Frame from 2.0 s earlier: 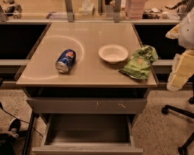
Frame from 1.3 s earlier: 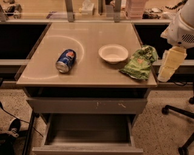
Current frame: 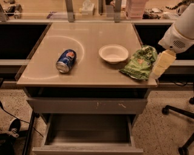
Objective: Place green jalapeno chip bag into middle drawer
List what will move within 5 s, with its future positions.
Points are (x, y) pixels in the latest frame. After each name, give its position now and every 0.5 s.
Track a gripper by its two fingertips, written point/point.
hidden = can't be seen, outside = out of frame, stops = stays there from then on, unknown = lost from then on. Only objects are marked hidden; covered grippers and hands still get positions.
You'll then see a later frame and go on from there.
green jalapeno chip bag: (140, 64) (138, 64) (137, 64) (135, 64) (135, 63) (135, 61) (134, 60) (145, 68) (162, 81) (161, 88) (155, 103)
white paper bowl: (113, 54) (113, 54) (113, 54) (112, 54) (111, 54) (109, 54) stops
robot gripper: (153, 77)/(159, 44) (149, 77)/(154, 49) (145, 77)/(149, 54) (142, 77)/(145, 59) (143, 74)/(145, 62) (144, 71)/(145, 65) (143, 70)/(144, 66) (156, 78)/(157, 73) (177, 90)/(179, 84) (174, 99)/(176, 94) (167, 114)/(169, 109)

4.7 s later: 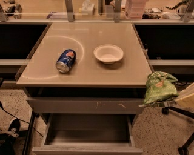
green jalapeno chip bag: (160, 90) (153, 109) (145, 129) (120, 139) (100, 149) (102, 150) (105, 143) (110, 135) (115, 130) (107, 132) (99, 134)
robot gripper: (173, 102)/(175, 97) (165, 120)/(167, 115) (156, 138)/(158, 132) (127, 142)/(130, 135) (106, 150)/(109, 143) (108, 152)/(111, 144) (111, 145)/(114, 138) (114, 136)/(117, 130) (119, 131)/(122, 126) (112, 133)/(114, 128) (103, 135)/(105, 130)

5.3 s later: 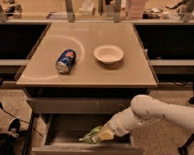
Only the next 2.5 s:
robot gripper: (97, 137)/(99, 132) (94, 138)/(96, 133) (93, 136)/(95, 132) (93, 136)/(95, 132) (92, 140)/(96, 130) (90, 143)/(97, 127)

